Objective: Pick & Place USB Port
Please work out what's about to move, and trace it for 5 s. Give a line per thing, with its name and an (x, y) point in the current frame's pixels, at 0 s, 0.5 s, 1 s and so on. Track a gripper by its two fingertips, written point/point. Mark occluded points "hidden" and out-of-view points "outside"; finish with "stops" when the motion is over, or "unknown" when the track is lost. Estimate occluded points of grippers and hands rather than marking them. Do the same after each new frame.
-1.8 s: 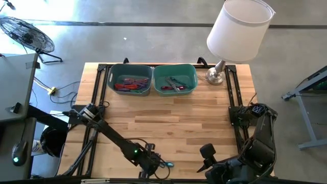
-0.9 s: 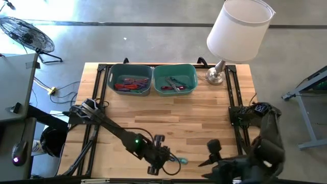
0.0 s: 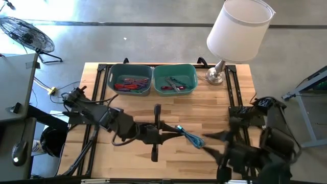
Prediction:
coiled blue USB cable: (191, 137) (190, 138) (189, 140) (191, 131) (196, 109) (201, 86) (191, 80) (181, 82) (178, 83) (174, 84) (171, 84)
robot's left gripper: (183, 134)/(183, 134) (184, 135)/(184, 135) (182, 135)/(182, 135) (182, 137)/(181, 137) (178, 131)/(177, 137) (139, 99)/(139, 106) (123, 93)/(123, 99) (118, 90)/(118, 96) (115, 90)/(115, 96) (109, 86)/(109, 92) (97, 73)/(97, 74)
robot's right gripper: (200, 145)/(203, 135) (191, 148)/(193, 138) (191, 146)/(193, 136) (181, 144)/(181, 137) (182, 139)/(182, 138) (199, 99)/(199, 97) (182, 75)/(182, 74) (178, 73)/(179, 73) (178, 74)/(180, 71) (165, 74)/(168, 69) (182, 72)/(182, 72)

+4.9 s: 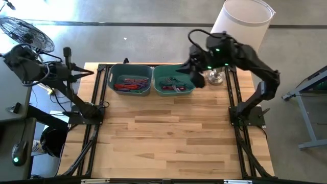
robot's left gripper: (97, 76)/(97, 76) (103, 77)/(103, 77) (111, 88)/(111, 88) (121, 100)/(121, 100) (124, 103)/(124, 103) (124, 104)/(124, 104) (124, 106)/(124, 106) (121, 129)/(121, 129) (120, 131)/(120, 131) (124, 124)/(124, 124) (128, 116)/(128, 116)
robot's right gripper: (175, 70)/(175, 70) (217, 77)/(217, 77) (221, 94)/(221, 94) (208, 103)/(208, 103) (202, 103)/(202, 103) stops

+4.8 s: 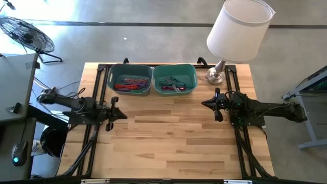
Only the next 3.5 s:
robot's left gripper: (127, 120)/(127, 120) (129, 113)/(129, 113) (130, 108)/(130, 108) stops

